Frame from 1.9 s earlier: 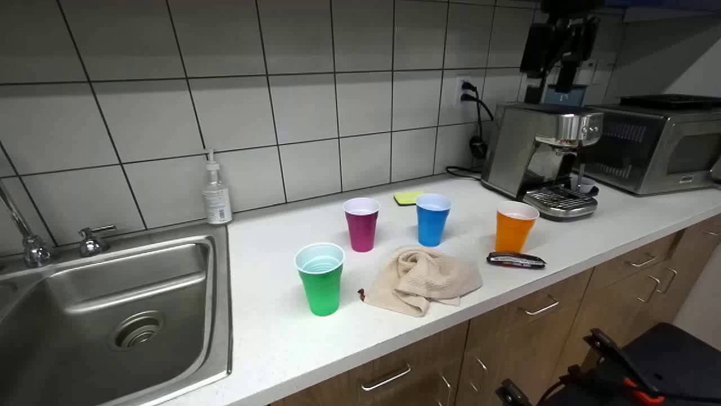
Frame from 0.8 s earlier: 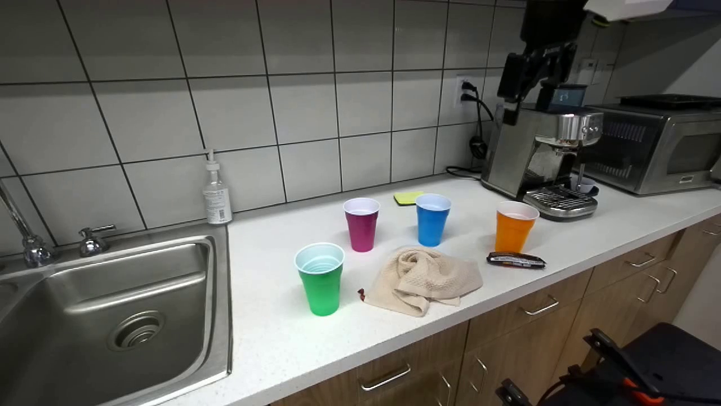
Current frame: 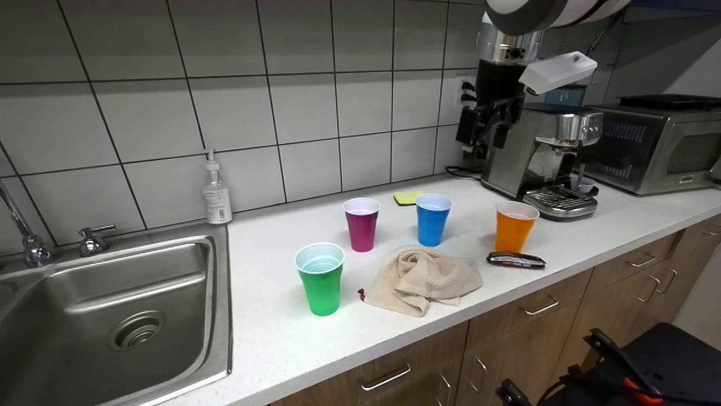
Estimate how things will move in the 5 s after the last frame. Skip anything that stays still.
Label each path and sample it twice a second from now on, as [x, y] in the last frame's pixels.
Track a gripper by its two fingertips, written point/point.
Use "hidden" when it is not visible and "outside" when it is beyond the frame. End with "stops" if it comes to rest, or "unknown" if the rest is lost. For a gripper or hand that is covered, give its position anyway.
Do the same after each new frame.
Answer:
blue plastic cup: [431, 219] [431, 219] [431, 219] [431, 219] [431, 219] [431, 219] [431, 219] [431, 219] [433, 220] [432, 215] [435, 198]
gripper: [496, 147]/[470, 162] [475, 155]/[450, 170] [462, 163]/[438, 178] [453, 175]/[429, 188] [443, 185]/[419, 198] [440, 194]/[417, 208] [439, 202]/[415, 215] [435, 207]/[415, 218] [427, 212]/[421, 215] [423, 210]/[422, 210] [425, 190]/[424, 190]

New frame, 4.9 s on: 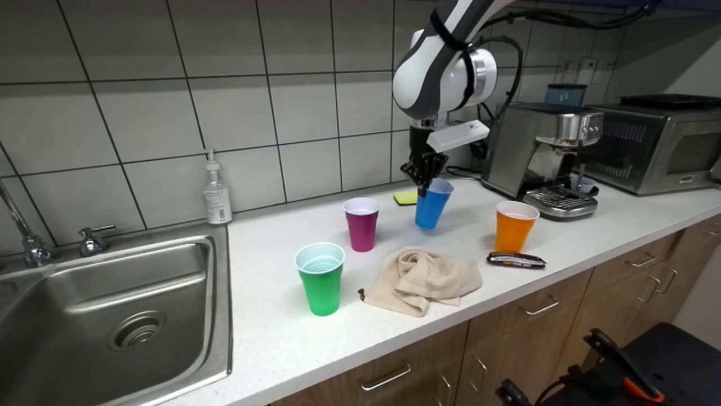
blue plastic cup: [433, 203] [441, 183] [454, 169] [475, 163] [501, 164] [527, 170] [540, 176] [540, 179] [535, 182] [531, 188] [527, 194]
gripper: [424, 196]/[423, 196] [431, 173]/[430, 174] [444, 159]/[442, 160] [464, 153]/[463, 154] [489, 154]/[488, 154] [514, 159]/[512, 160] [527, 164]/[525, 165] [525, 171]/[524, 172] [521, 171]/[520, 171] [517, 176]/[515, 177] [511, 181]/[510, 182]

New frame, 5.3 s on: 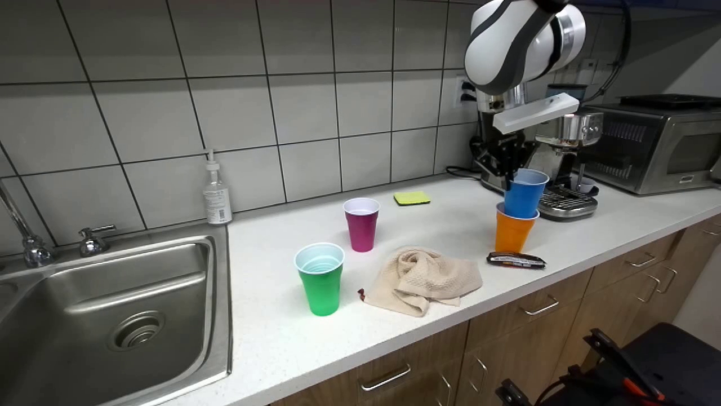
blue plastic cup: [524, 197] [523, 202] [516, 221] stops
gripper: [509, 188]/[508, 189] [509, 194]/[508, 194] [512, 194]/[505, 197] [516, 186]/[490, 195] [506, 178]/[472, 190] [489, 171]/[456, 183] [473, 166]/[441, 178] [460, 164]/[429, 175] [438, 167]/[407, 176] [420, 173]/[391, 182] [408, 183]/[381, 193]

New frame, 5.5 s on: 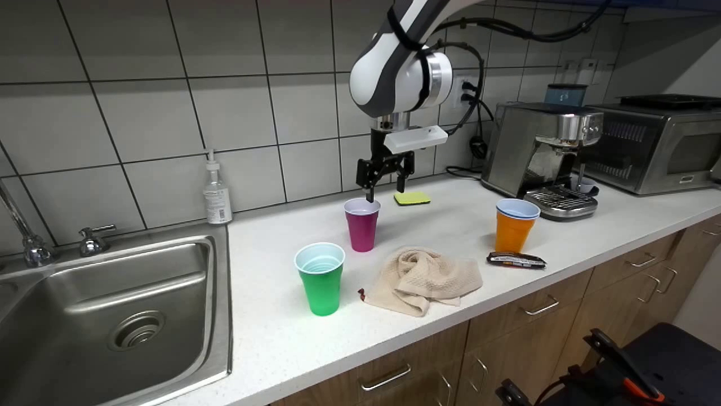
purple plastic cup: [362, 223] [362, 223] [362, 223] [363, 223] [364, 217] [368, 204] [378, 188] [395, 175] [419, 169] [442, 165] [465, 162]
gripper: [399, 192]/[372, 202] [394, 199]/[368, 209] [388, 208]/[370, 215] [379, 212]/[377, 213] [377, 208]/[376, 208] [380, 192]/[379, 192] [393, 176]/[391, 176] [411, 163]/[409, 163] [435, 159]/[433, 159] [457, 154]/[455, 155] [483, 152]/[481, 152]

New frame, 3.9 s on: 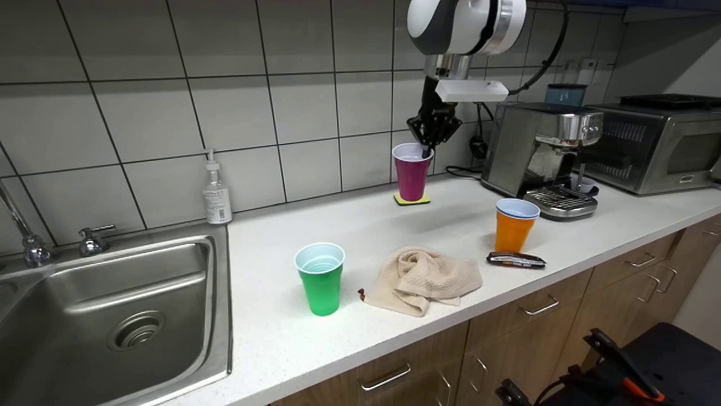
purple plastic cup: [412, 170] [436, 166] [459, 163] [482, 159] [501, 164] [516, 171] [523, 178] [524, 182] [525, 185] [523, 187] [519, 191]
gripper: [428, 159]/[427, 159] [451, 156]/[449, 156] [476, 152]/[474, 152] [502, 148]/[500, 148] [523, 151]/[521, 151] [541, 160]/[538, 160] [550, 165]/[547, 165] [551, 168]/[548, 168] [549, 174]/[547, 173] [548, 174]/[546, 174] [542, 179]/[540, 179]

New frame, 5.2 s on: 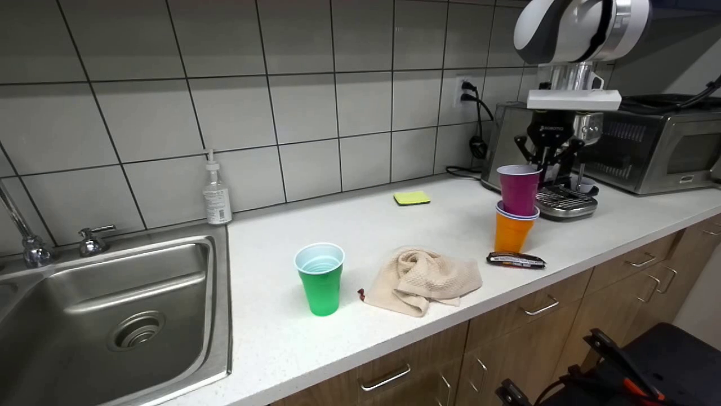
purple plastic cup: [518, 193] [516, 206] [514, 219] stops
gripper: [541, 181]/[539, 181] [544, 183]/[537, 182] [554, 178]/[522, 176] [534, 168]/[493, 167] [492, 166]/[454, 165] [454, 166]/[418, 168] [420, 165]/[385, 168] [396, 166]/[361, 171] [365, 172]/[328, 179] [358, 182]/[318, 192] [357, 202]/[317, 216]

